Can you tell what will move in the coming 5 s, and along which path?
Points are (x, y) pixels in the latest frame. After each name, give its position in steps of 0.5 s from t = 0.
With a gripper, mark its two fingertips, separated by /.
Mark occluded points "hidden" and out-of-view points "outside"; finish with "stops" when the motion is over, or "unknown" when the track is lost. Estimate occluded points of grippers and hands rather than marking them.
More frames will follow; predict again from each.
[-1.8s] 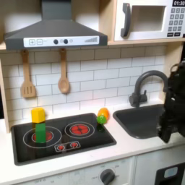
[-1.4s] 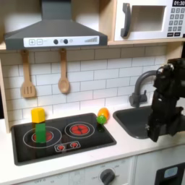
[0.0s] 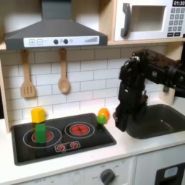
gripper: (122, 129)/(135, 122) (111, 130)/(124, 122) (100, 129)/(113, 121) (89, 131)/(102, 122) (70, 129)/(84, 120) (64, 127)/(78, 118) (64, 127)/(78, 118) (61, 127)/(74, 118) (46, 124)/(59, 115) (36, 123)/(49, 114) (27, 128)/(41, 119)

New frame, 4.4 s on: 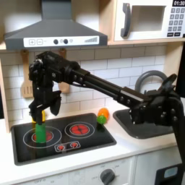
gripper: (38, 122)/(51, 114) (28, 127)/(42, 118) (21, 132)/(37, 122) (21, 137)/(38, 128) (26, 136)/(43, 127) (31, 132)/(48, 124) (32, 126)/(48, 118) (30, 128)/(46, 121) (30, 131)/(46, 124) (32, 132)/(47, 125) (32, 136)/(48, 129)

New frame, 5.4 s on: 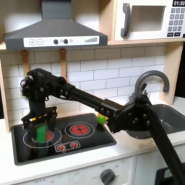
green block: (41, 133) (41, 133) (40, 133) (40, 133) (42, 133) (43, 133) (46, 133) (51, 133) (60, 133) (70, 133) (75, 132)
gripper: (32, 135)/(47, 128) (30, 135)/(44, 128) (33, 132)/(41, 128) (33, 132)/(40, 129) (33, 132)/(40, 128) (34, 130)/(41, 127) (38, 130)/(45, 127) (43, 131)/(50, 127) (51, 132)/(59, 128) (63, 131)/(70, 127) (69, 130)/(76, 127)

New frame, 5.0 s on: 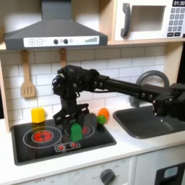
green block: (75, 132) (82, 131) (85, 130) (87, 129) (88, 129) (88, 130) (87, 130) (88, 132) (87, 133) stops
gripper: (69, 130)/(76, 127) (77, 130)/(84, 127) (83, 129)/(90, 127) (82, 126)/(90, 124) (81, 128)/(88, 125) (81, 128)/(88, 126) (81, 128)/(88, 126) (81, 130)/(89, 127) (77, 133)/(91, 128) (77, 129)/(92, 124) (71, 121)/(85, 115)

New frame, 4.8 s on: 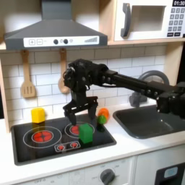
gripper: (74, 123)/(88, 117) (65, 119)/(79, 113) (56, 120)/(70, 114) (53, 121)/(67, 115) (56, 126)/(70, 120) (63, 127)/(78, 120) (70, 129)/(85, 123) (76, 133)/(91, 126) (78, 135)/(93, 128) (82, 132)/(97, 126) (78, 130)/(93, 125)

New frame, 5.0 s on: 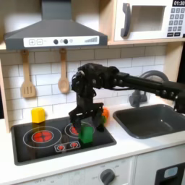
green block: (86, 133) (86, 133) (86, 133) (86, 133) (86, 133) (85, 134) (85, 134) (83, 133) (82, 132) stops
gripper: (78, 130)/(93, 125) (76, 131)/(90, 125) (77, 132)/(91, 126) (78, 132)/(92, 127) (77, 133)/(91, 128) (81, 132)/(88, 129) (82, 132)/(89, 129) (79, 131)/(86, 129) (76, 131)/(84, 128) (72, 134)/(87, 128) (72, 136)/(86, 130)

